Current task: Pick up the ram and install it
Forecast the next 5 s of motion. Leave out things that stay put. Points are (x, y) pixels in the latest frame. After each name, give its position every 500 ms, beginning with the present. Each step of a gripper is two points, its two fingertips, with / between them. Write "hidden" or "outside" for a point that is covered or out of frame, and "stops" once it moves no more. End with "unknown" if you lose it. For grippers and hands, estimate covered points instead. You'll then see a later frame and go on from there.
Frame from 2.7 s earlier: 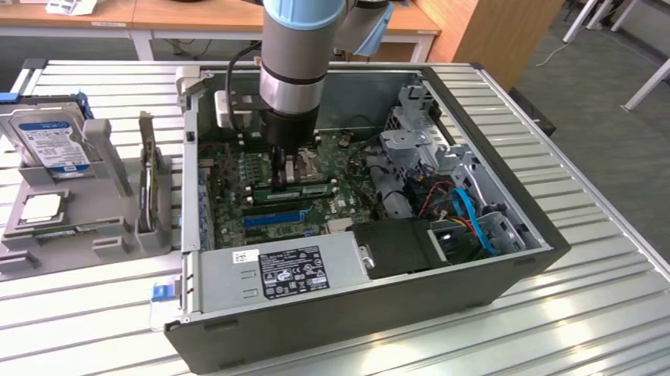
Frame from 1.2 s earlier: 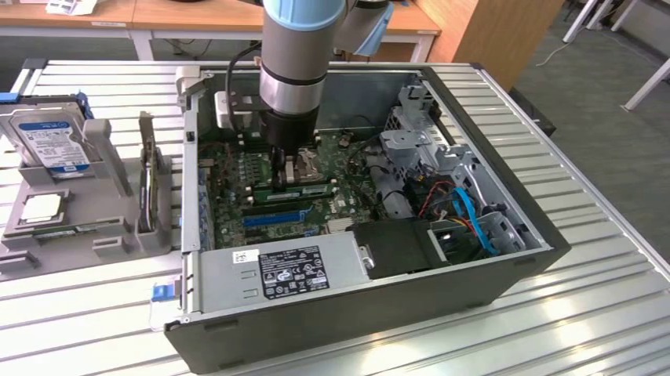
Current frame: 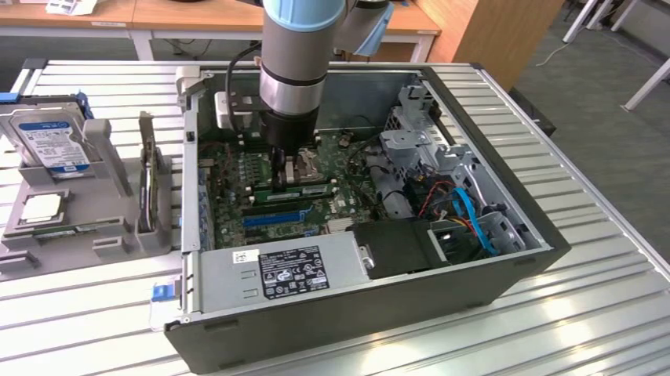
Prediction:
black robot gripper: (280, 192)/(280, 189) (280, 192)/(280, 189) (280, 191)/(280, 188) (280, 189)/(280, 186) (280, 186)/(280, 183) (280, 183)/(280, 180) (280, 180)/(280, 177) (280, 177)/(280, 174) (280, 174)/(280, 171) (280, 171)/(280, 168) (280, 167)/(280, 164)

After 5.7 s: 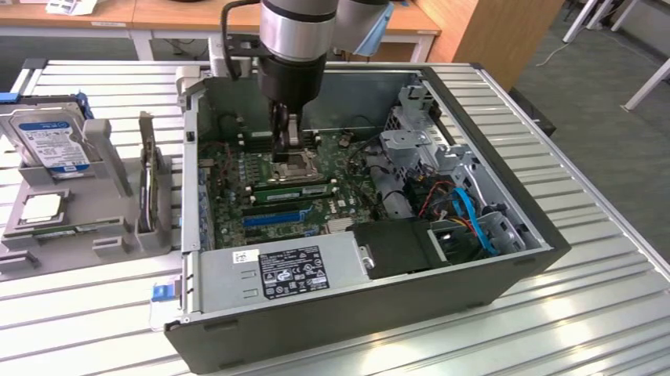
black robot gripper: (281, 162)/(281, 159) (281, 157)/(281, 154) (281, 153)/(281, 150) (281, 149)/(281, 146) (281, 149)/(281, 146) (282, 149)/(282, 146) (285, 149)/(285, 146) (290, 149)/(290, 146) (294, 148)/(294, 145) (300, 148)/(300, 145) (306, 148)/(306, 145)

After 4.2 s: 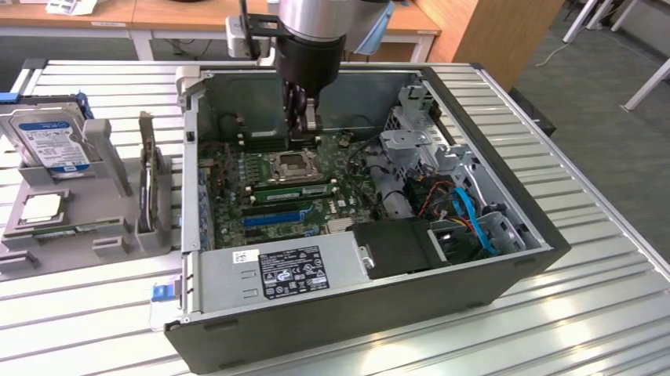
black robot gripper: (296, 148)/(296, 145) (303, 148)/(303, 145) (307, 148)/(307, 145) stops

